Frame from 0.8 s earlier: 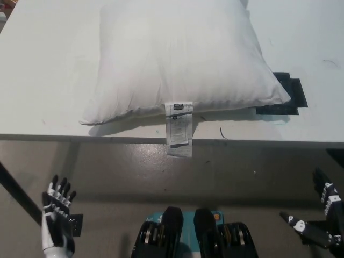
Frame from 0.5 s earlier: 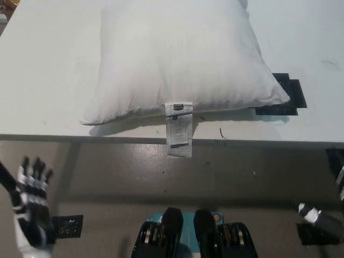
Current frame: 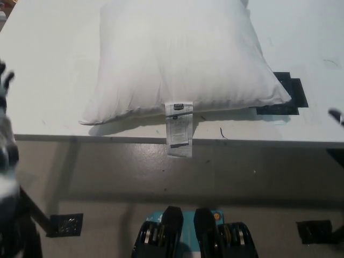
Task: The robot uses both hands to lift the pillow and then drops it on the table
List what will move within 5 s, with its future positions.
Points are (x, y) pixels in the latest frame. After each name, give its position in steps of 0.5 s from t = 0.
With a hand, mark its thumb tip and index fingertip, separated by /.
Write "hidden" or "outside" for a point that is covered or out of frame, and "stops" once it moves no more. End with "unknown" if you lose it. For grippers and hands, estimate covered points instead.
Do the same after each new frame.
white pillow: (180, 56) (179, 54) (178, 53) (178, 56) (176, 57) (175, 55) (174, 50) (177, 27) (183, 5) (199, 0) (208, 0)
left hand: (0, 78)/(0, 59) (23, 35)/(26, 26) (49, 11)/(55, 12) (82, 55)/(85, 60) (90, 62)/(94, 66) (111, 66)/(115, 71) (107, 66)/(111, 71) (93, 44)/(101, 50) (70, 12)/(84, 14) (83, 0)/(99, 0) (117, 0)/(129, 0)
right hand: (329, 111)/(343, 67) (287, 63)/(313, 30) (250, 30)/(282, 8) (237, 59)/(260, 44) (234, 66)/(256, 58) (233, 73)/(249, 66) (237, 75)/(253, 64) (251, 47)/(270, 27) (273, 11)/(295, 1) (298, 0)/(320, 0) (278, 0)/(296, 0)

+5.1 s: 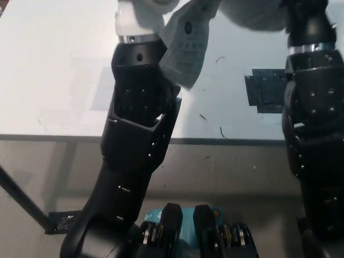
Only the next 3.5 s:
white pillow: (210, 0) (199, 24) (191, 63) (195, 58) (191, 60) (189, 64) stops
left hand: (124, 0)/(134, 0) (135, 0)/(142, 2) (137, 68)/(142, 75) (110, 56)/(117, 51) (43, 59)/(52, 39) (22, 154)/(30, 131) (66, 228)/(66, 215) (62, 245)/(72, 221)
right hand: (274, 0)/(291, 0) (248, 56)/(260, 35) (235, 96)/(250, 82) (265, 81)/(297, 41) outside outside outside (304, 257)/(317, 222)

